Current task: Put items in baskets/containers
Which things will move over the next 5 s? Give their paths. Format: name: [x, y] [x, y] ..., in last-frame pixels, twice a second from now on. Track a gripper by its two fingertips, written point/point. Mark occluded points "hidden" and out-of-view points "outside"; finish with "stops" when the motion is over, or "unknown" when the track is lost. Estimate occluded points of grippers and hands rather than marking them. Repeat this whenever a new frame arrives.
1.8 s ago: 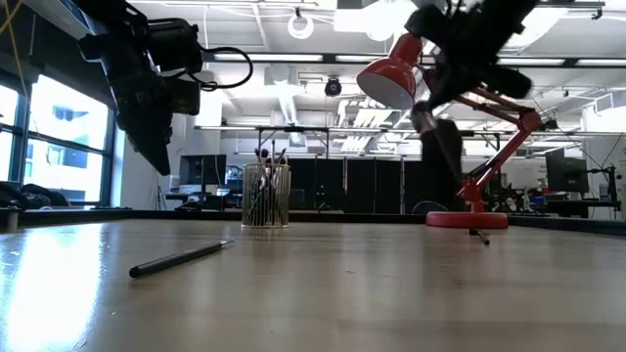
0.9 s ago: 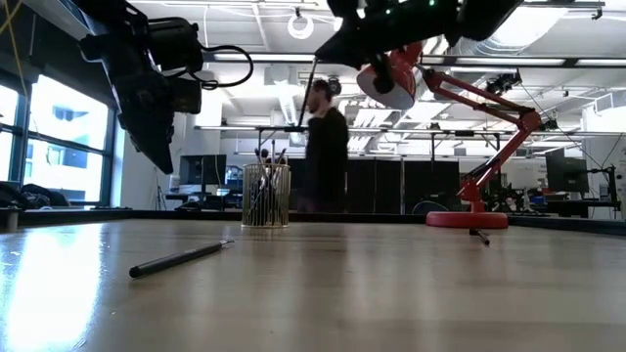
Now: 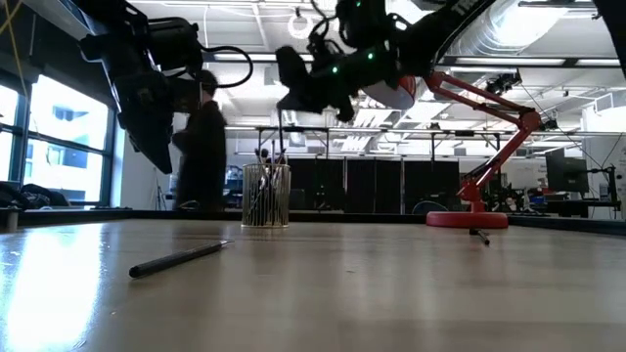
slim black brush: [281, 143] [276, 181] stops
robot's left gripper: [169, 171]/[169, 171] [169, 171]/[169, 171] [171, 170]/[171, 170] [188, 162]/[188, 162] [201, 156]/[208, 145] [201, 139]/[214, 127] [233, 148]/[251, 140] [237, 194]/[256, 190] [220, 235]/[242, 234] [222, 245]/[243, 244] [224, 247]/[225, 247]
robot's right gripper: [277, 104]/[277, 104] [276, 144]/[277, 145] [283, 108]/[293, 116] [363, 121]/[366, 123] [438, 159]/[439, 160] [497, 149]/[497, 150] [509, 149]/[509, 149] [513, 148]/[513, 148] stops

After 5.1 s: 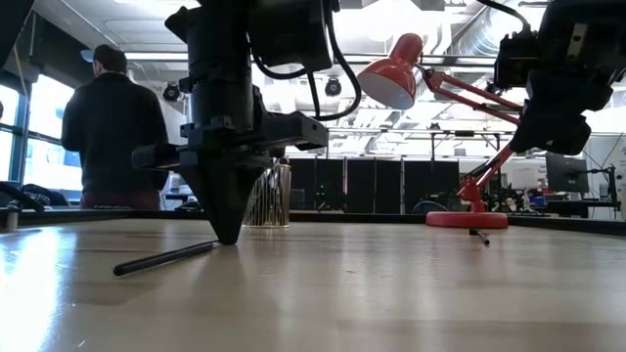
black fine-tipped brush: [171, 257] [212, 188] [232, 120] [248, 110] [258, 131] [261, 148] [259, 164] [261, 182] stops
robot's left gripper: [222, 247]/[223, 247] [251, 175]/[251, 175] [252, 76]/[252, 76] [265, 80]/[265, 80] [265, 82]/[265, 82] [272, 118]/[272, 118] [269, 129]/[269, 129] [266, 137]/[267, 135] [268, 112]/[271, 110] [298, 64]/[300, 62] [298, 68]/[299, 67]
robot's right gripper: [514, 147]/[514, 147] [508, 147]/[508, 148] [487, 138]/[487, 138] [461, 125]/[461, 125] [449, 116]/[449, 116] [436, 92]/[436, 92] [433, 93]/[433, 93] [430, 99]/[430, 99] [433, 107]/[433, 107] stops

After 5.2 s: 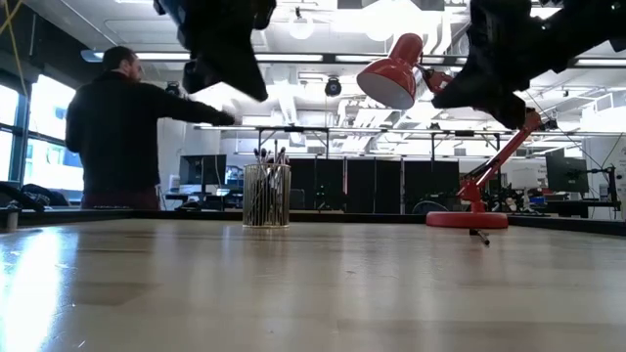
robot's left gripper: [267, 97]/[267, 96] [216, 115]/[216, 115] [163, 126]/[163, 126] [145, 130]/[145, 130] [157, 122]/[157, 122] [186, 104]/[186, 104] [191, 106]/[191, 106] [191, 107]/[191, 107] [191, 107]/[191, 107] [199, 99]/[199, 99] [199, 99]/[199, 99]
robot's right gripper: [432, 103]/[432, 104] [425, 56]/[425, 56] [402, 84]/[402, 84] [608, 148]/[611, 148] outside outside outside outside outside outside outside

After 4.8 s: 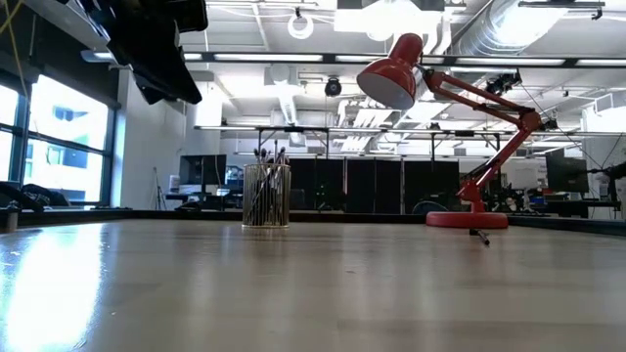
black brush with silver ferrule: hidden hidden hidden [474, 180] [458, 189] [455, 223] [457, 234] [458, 241] [458, 241] [458, 241] [441, 221]
robot's right gripper: outside outside outside [505, 115]/[505, 115] [423, 82]/[423, 82] [397, 104]/[398, 105] [389, 166]/[396, 170] [362, 178]/[368, 180] [379, 214]/[389, 215] [379, 239]/[387, 238] [392, 262]/[393, 261]

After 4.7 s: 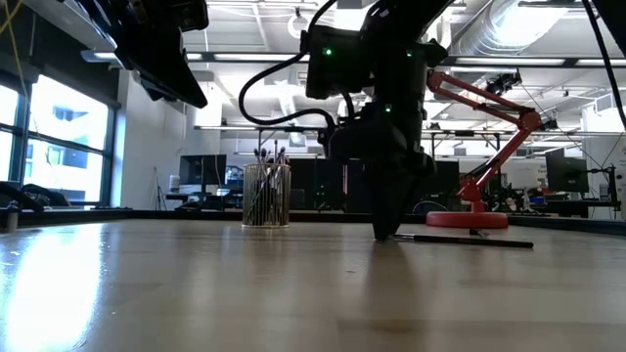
black brush with silver ferrule: [458, 241] [430, 209] [403, 177] [311, 142] [275, 164] [261, 176] [263, 182] stops
robot's left gripper: [205, 103]/[205, 103] [205, 103]/[205, 103] [205, 103]/[205, 103] [205, 103]/[205, 103] [202, 106]/[202, 106] [193, 116]/[193, 116] [199, 115]/[199, 115] [211, 104]/[211, 104] [201, 104]/[201, 104] [171, 25]/[171, 24] [152, 38]/[152, 38]
robot's right gripper: [382, 249]/[388, 247] [391, 245]/[391, 245] [367, 175]/[367, 175] [270, 77]/[270, 77] [262, 93]/[262, 93] [255, 149]/[256, 150] [267, 114]/[276, 119] [332, 92]/[341, 99] [422, 110]/[422, 110] [463, 151]/[463, 151] [490, 160]/[490, 160]

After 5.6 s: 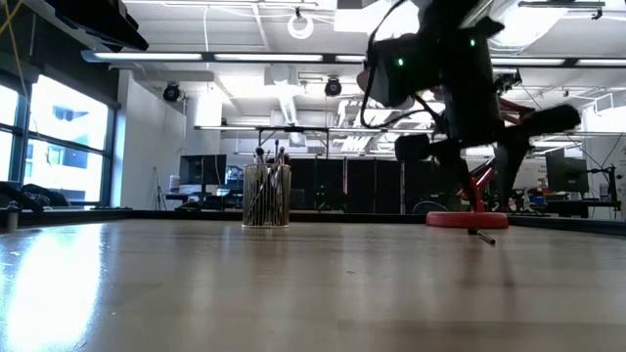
black round-tipped brush: [481, 236] [481, 236] [480, 237] [424, 236] [367, 236] [311, 236] [311, 236] [308, 236] [306, 236] [302, 235] [297, 233]
robot's left gripper: [147, 46]/[147, 46] [144, 46]/[144, 46] [145, 47]/[145, 47] [145, 46]/[145, 46] [154, 51]/[154, 51] [155, 55]/[155, 55] [138, 65]/[138, 65] stops
robot's right gripper: [479, 209]/[505, 205] [480, 249]/[497, 247] [452, 240]/[453, 240] [329, 169]/[329, 169] [296, 131]/[296, 131] [270, 101]/[270, 101] [268, 147]/[268, 147] [295, 227]/[306, 226] [274, 236]/[292, 234] [279, 263]/[280, 263] [269, 193]/[269, 193]

